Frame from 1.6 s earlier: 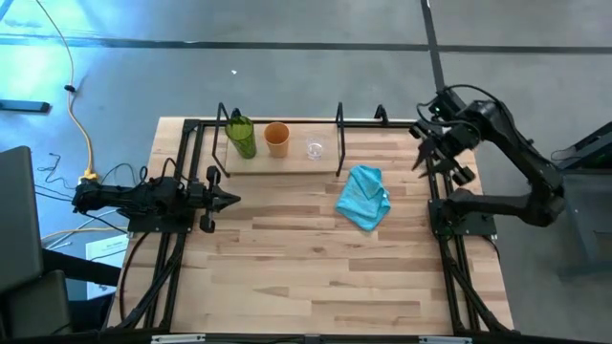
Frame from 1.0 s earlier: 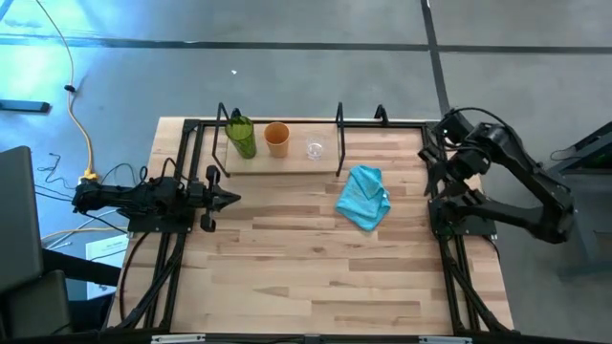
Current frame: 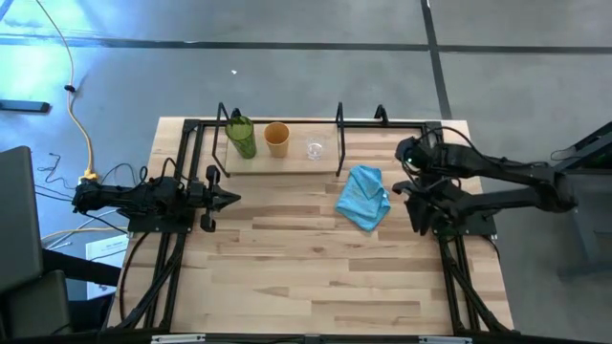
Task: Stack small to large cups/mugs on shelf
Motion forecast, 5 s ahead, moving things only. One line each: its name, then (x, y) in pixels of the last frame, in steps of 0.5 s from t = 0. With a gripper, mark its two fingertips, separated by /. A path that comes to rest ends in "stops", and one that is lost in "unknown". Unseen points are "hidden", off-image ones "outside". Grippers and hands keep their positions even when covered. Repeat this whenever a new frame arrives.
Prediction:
robot's right gripper: (422, 234)/(417, 231) (408, 246)/(405, 244) (414, 256)/(414, 254) (384, 251)/(380, 249) (343, 240)/(338, 235) (317, 196)/(317, 191) (315, 190)/(314, 184) (344, 183)/(344, 177) (357, 184)/(357, 178) (382, 179)/(382, 172) (400, 180)/(400, 172)

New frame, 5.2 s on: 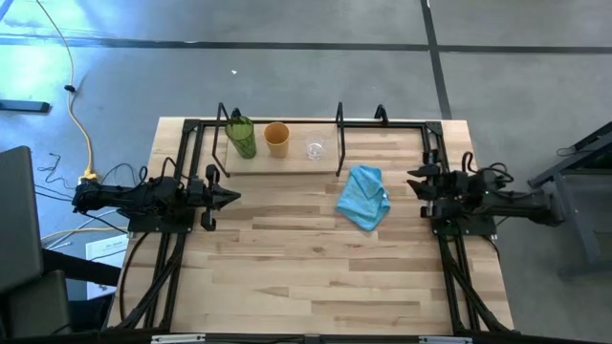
robot's right gripper: (406, 179)/(406, 172) (410, 180)/(411, 173) (402, 167)/(404, 161) (394, 185)/(394, 179) (393, 194)/(392, 188) (390, 192)/(390, 186) (383, 196)/(383, 191) (383, 199)/(382, 193) stops

